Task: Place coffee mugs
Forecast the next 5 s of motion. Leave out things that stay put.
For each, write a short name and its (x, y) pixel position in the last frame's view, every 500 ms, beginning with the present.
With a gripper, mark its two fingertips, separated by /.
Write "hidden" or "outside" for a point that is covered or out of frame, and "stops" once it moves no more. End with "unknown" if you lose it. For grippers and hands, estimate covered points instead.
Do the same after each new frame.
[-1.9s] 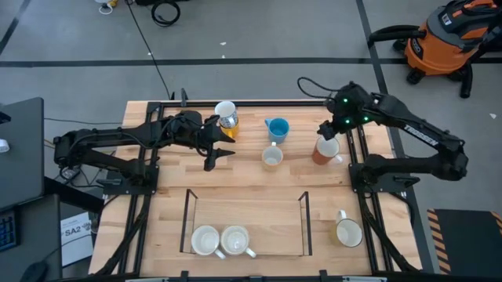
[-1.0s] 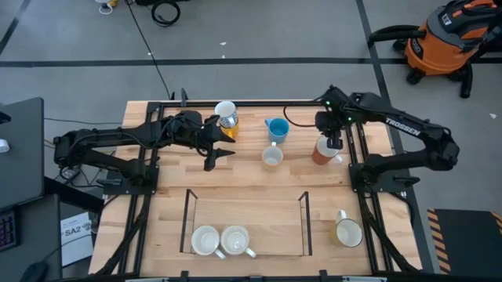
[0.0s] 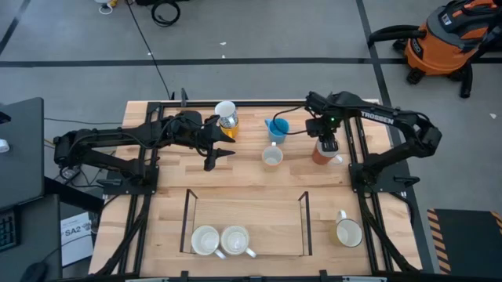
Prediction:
orange mug with white interior: (325, 151) (323, 152) (316, 150) (305, 140) (294, 149) (284, 178) (277, 207) (271, 233) (271, 236) stops
robot's right gripper: (320, 142)/(319, 137) (319, 145)/(319, 140) (318, 142)/(318, 141) (311, 130)/(311, 129) (296, 132)/(296, 131) (287, 167)/(287, 166) (279, 200)/(279, 199) (271, 217)/(271, 216) (270, 219)/(269, 218) (267, 223)/(266, 222) (267, 224)/(266, 222)

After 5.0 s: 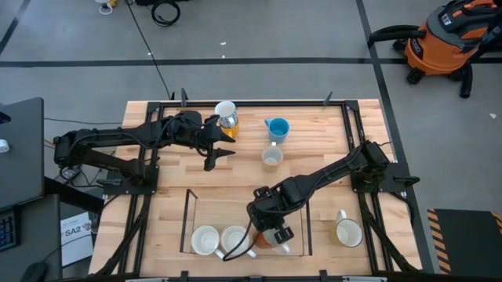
robot's right gripper: (267, 224)/(266, 222) (264, 226)/(263, 224) (265, 232)/(261, 225) (260, 236)/(255, 228) (258, 236)/(253, 228) (271, 228)/(265, 220) (293, 224)/(288, 216) (319, 211)/(315, 202) (338, 220)/(336, 211) (343, 227)/(341, 219) (339, 228)/(337, 220)

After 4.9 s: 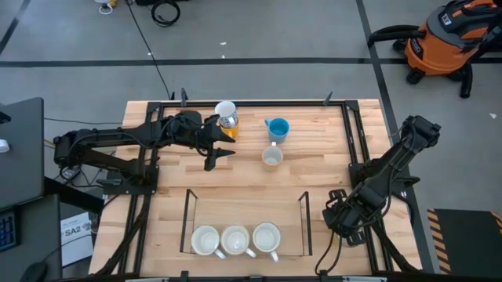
pale yellow mug with white handle: (346, 231) (345, 228) (339, 208) (334, 187) (326, 167) (316, 157) (305, 156) stops
robot's right gripper: (341, 229)/(338, 221) (337, 224)/(336, 220) (334, 213)/(334, 212) (340, 181)/(340, 181) (335, 160)/(335, 160) (327, 154)/(327, 154) (315, 155)/(316, 155) (313, 155)/(316, 155) (311, 156)/(318, 155) (311, 155)/(318, 153) (310, 144)/(314, 138)

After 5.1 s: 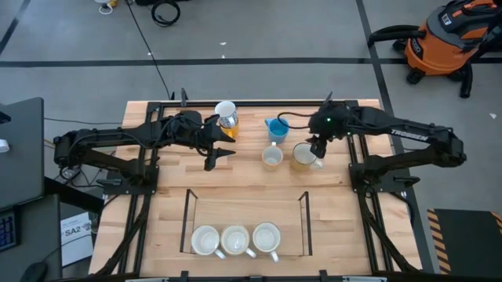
pale yellow mug with white handle: (304, 157) (304, 157) (304, 157) (304, 157) (303, 157) (305, 154) (300, 165) (290, 188) (287, 207) (286, 217) (288, 218)
robot's right gripper: (306, 141)/(309, 134) (296, 142)/(295, 134) (298, 150)/(296, 142) (298, 152)/(296, 145) (297, 150)/(297, 149) (298, 144)/(298, 143) (294, 141)/(294, 140) (286, 171)/(286, 170) (285, 195)/(285, 194) (285, 207)/(285, 206) (285, 208)/(285, 207)

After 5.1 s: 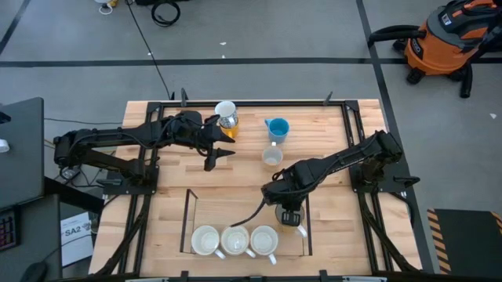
pale yellow mug with white handle: (289, 218) (292, 225) stops
robot's left gripper: (235, 142)/(235, 153) (235, 142)/(235, 153) (235, 142)/(235, 153) (235, 142)/(235, 153) (235, 142)/(235, 153) (235, 142)/(235, 153) (235, 142)/(235, 153) (235, 142)/(235, 153) (235, 145)/(235, 155) (232, 185)/(227, 195) (218, 201)/(214, 213)
robot's right gripper: (290, 208)/(290, 207) (292, 215)/(292, 214) (289, 219)/(289, 218) (288, 216)/(288, 215) (287, 215)/(288, 214) (289, 214)/(289, 213) (289, 215)/(289, 213) (290, 219)/(290, 213) (290, 218)/(291, 211) (289, 212)/(290, 205) (281, 213)/(282, 206)

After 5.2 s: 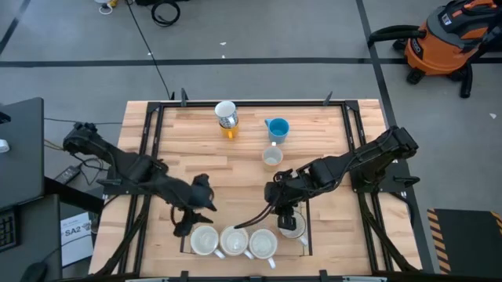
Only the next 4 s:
robot's left gripper: (216, 210)/(213, 222) (216, 216)/(214, 227) (212, 220)/(209, 231) (211, 220)/(209, 229) (208, 223)/(207, 227) (204, 225)/(203, 228) stops

